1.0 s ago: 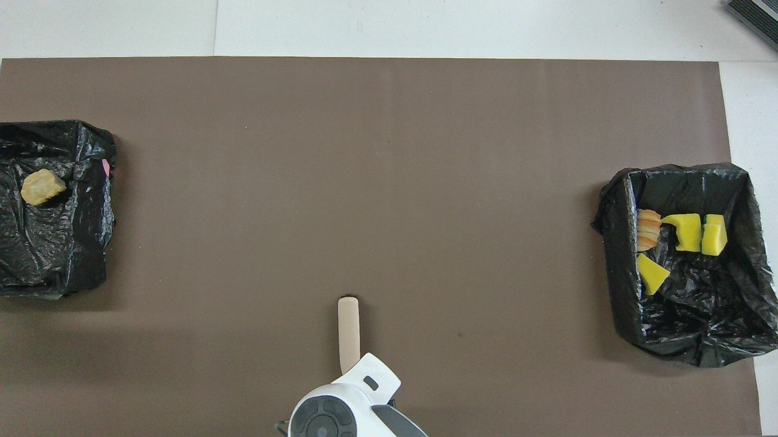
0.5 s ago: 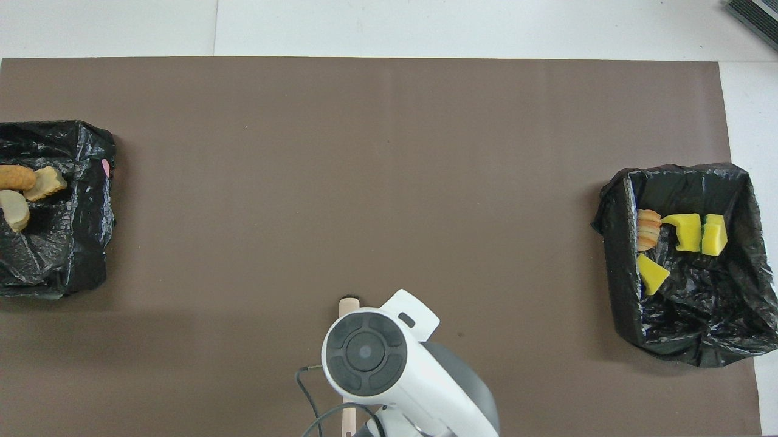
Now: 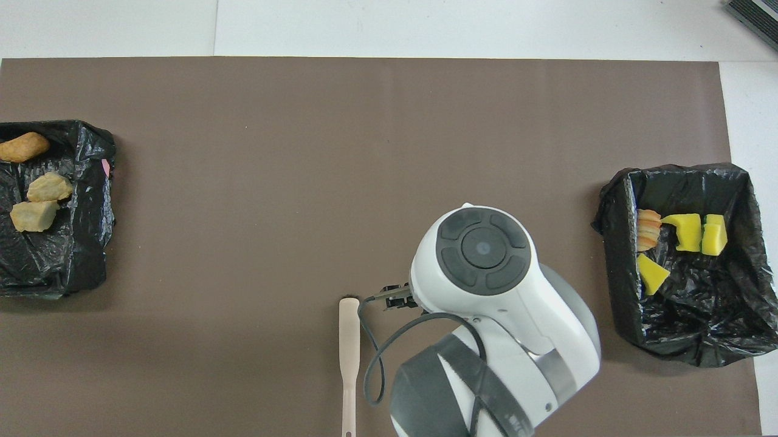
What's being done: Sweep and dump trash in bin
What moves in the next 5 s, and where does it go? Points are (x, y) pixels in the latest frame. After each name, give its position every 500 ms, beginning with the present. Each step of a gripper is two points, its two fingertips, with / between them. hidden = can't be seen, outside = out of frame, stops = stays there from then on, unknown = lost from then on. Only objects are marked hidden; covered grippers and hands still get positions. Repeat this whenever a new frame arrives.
pale pink dustpan: hidden hidden (82, 147) (212, 150) (298, 168) (349, 186) (359, 197) stops
robot's left gripper: outside outside (12, 224)/outside (209, 223)/(189, 222) (307, 223)/(290, 224) (358, 245)/(342, 245) (363, 252)/(348, 252) (369, 239)/(322, 240) (269, 221)/(212, 222) (143, 230)/(81, 224) (93, 235)/(27, 225)
robot's right gripper: (457, 290)/(403, 301) (550, 228)/(498, 251) (637, 197)/(585, 222) (727, 178)/(667, 195) (756, 188)/(690, 192) (768, 203)/(702, 202) (754, 204)/(689, 203) stops

